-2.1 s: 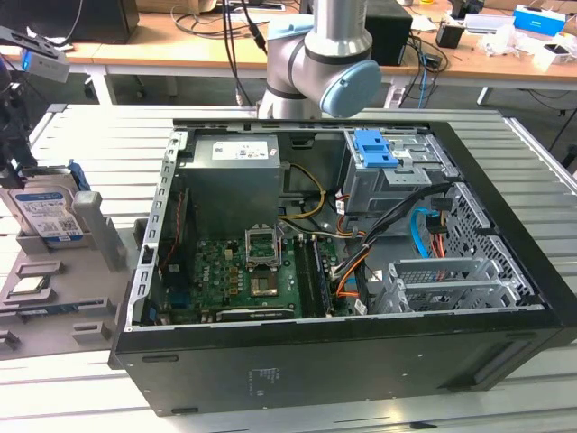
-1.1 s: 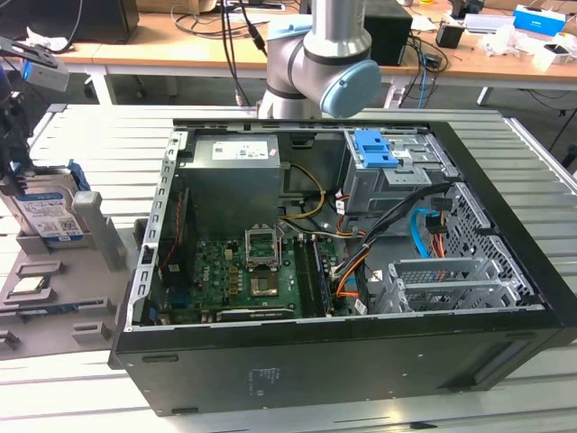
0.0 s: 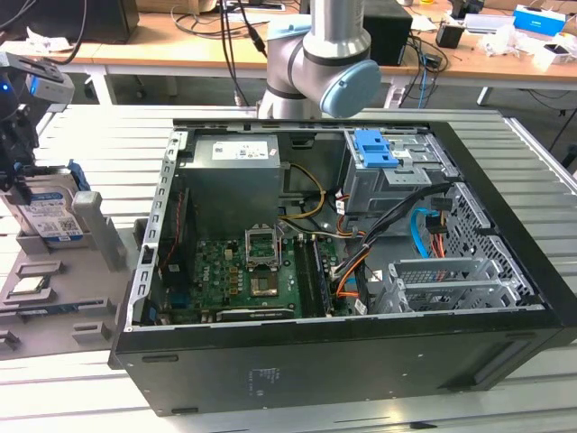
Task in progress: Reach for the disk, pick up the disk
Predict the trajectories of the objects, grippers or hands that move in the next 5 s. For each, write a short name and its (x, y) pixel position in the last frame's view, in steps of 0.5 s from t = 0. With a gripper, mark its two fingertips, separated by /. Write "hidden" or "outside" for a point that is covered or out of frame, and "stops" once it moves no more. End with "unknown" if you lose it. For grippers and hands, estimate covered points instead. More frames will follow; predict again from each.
hard disk in blue caddy: (50, 208) (50, 208) (50, 207) (50, 207) (50, 207) (50, 207) (50, 207) (48, 203) (44, 197) (41, 190) (39, 185)
gripper: (34, 186)/(22, 205) (35, 186)/(23, 206) (33, 190)/(25, 204) (34, 190)/(25, 204) (34, 191)/(25, 204) (34, 191)/(26, 204) (34, 191)/(26, 204) (32, 188)/(24, 201) (28, 181)/(19, 195) (22, 170)/(12, 184) (20, 167)/(10, 180)

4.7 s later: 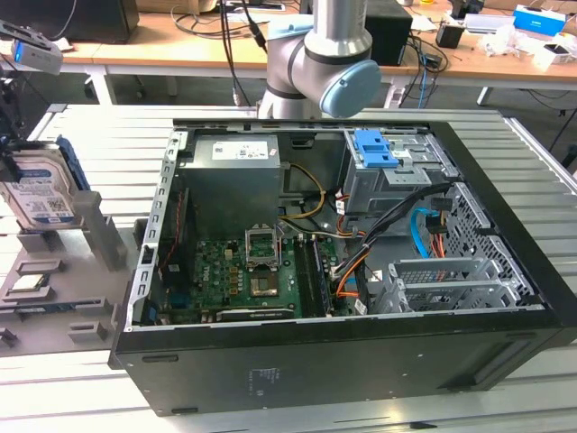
hard disk in blue caddy: (40, 187) (38, 183) (36, 179) (35, 176) (32, 171) (30, 166) (27, 161) (24, 155) (21, 148) (19, 142) (16, 136)
gripper: (21, 169)/(11, 182) (19, 165)/(9, 178) (15, 159)/(5, 172) (13, 155)/(3, 168) (11, 150)/(1, 164) (9, 145)/outside (6, 139)/outside (3, 133)/outside outside outside outside

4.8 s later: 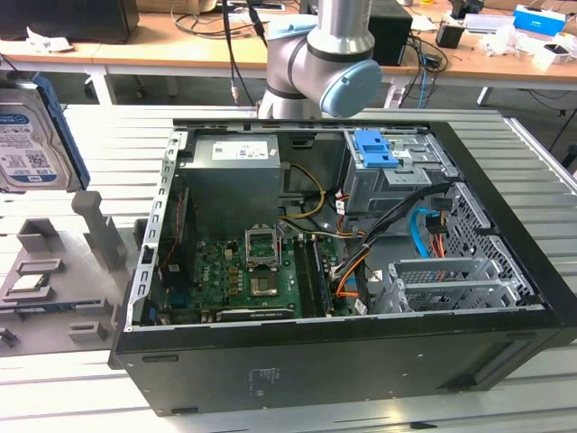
hard disk in blue caddy: (17, 138) (15, 134) (12, 128) (10, 121) (6, 114) (4, 107) (1, 98) (0, 89) (0, 81) (0, 72) (0, 64)

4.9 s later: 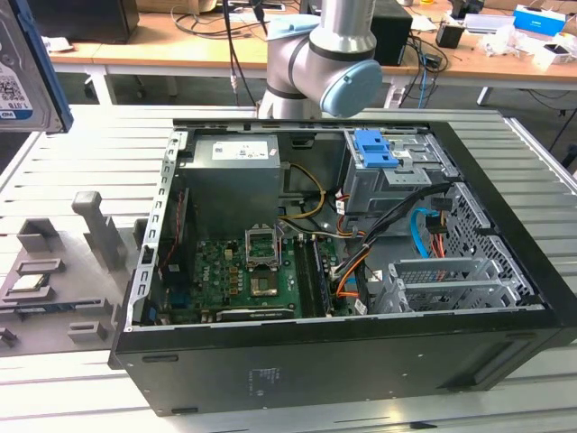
hard disk in blue caddy: (0, 64) (0, 63) (0, 61) (10, 60) (35, 60) (61, 60) (83, 60) (104, 60) (126, 61) (149, 61) (167, 61)
gripper: outside outside outside outside outside (23, 30)/(10, 40) (56, 30)/(45, 41) (79, 31)/(69, 41) (99, 31)/(90, 42) (121, 32)/(114, 42) (144, 32)/(138, 42)

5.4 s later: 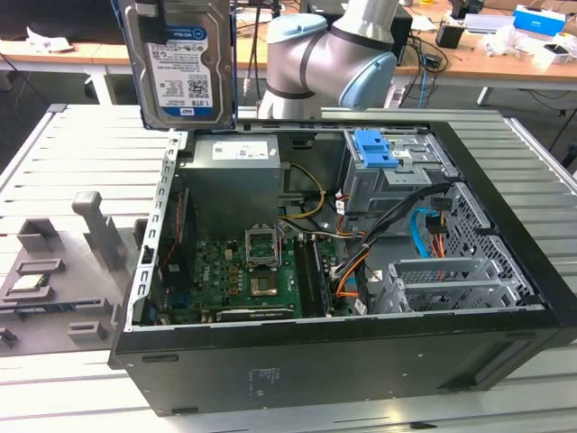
hard disk in blue caddy: (180, 61) (203, 62) (226, 62) (247, 63) (268, 63) (285, 63) (300, 64) (314, 64) (327, 65) (338, 67) (350, 69)
gripper: (159, 32)/(154, 43) (179, 33)/(175, 43) (204, 34)/(201, 44) (227, 34)/(226, 44) (245, 35)/(245, 45) (265, 35)/(265, 45) (280, 36)/(282, 46) (295, 36)/(297, 46) (320, 37)/(324, 47) (338, 37)/(343, 47) (340, 39)/(344, 49)

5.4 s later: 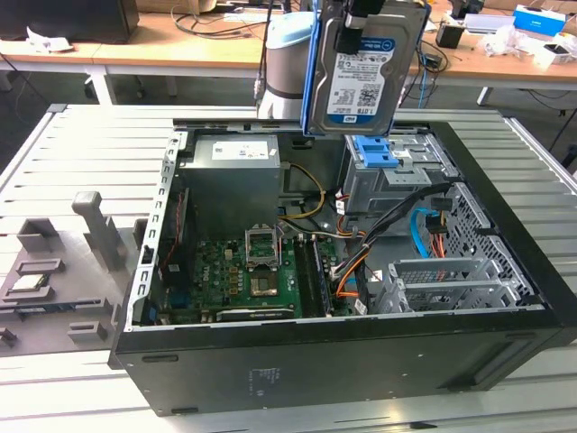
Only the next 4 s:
hard disk in blue caddy: (359, 70) (363, 78) (367, 86) (372, 94) (376, 103) (384, 118) (391, 132) (399, 150) (409, 175)
gripper: (342, 43)/(346, 53) (344, 48)/(349, 59) (347, 54)/(352, 65) (350, 61)/(355, 73) (356, 75)/(362, 90) (362, 89)/(369, 105) (366, 99)/(374, 116) (377, 125)/(386, 146) (383, 143)/(393, 166)

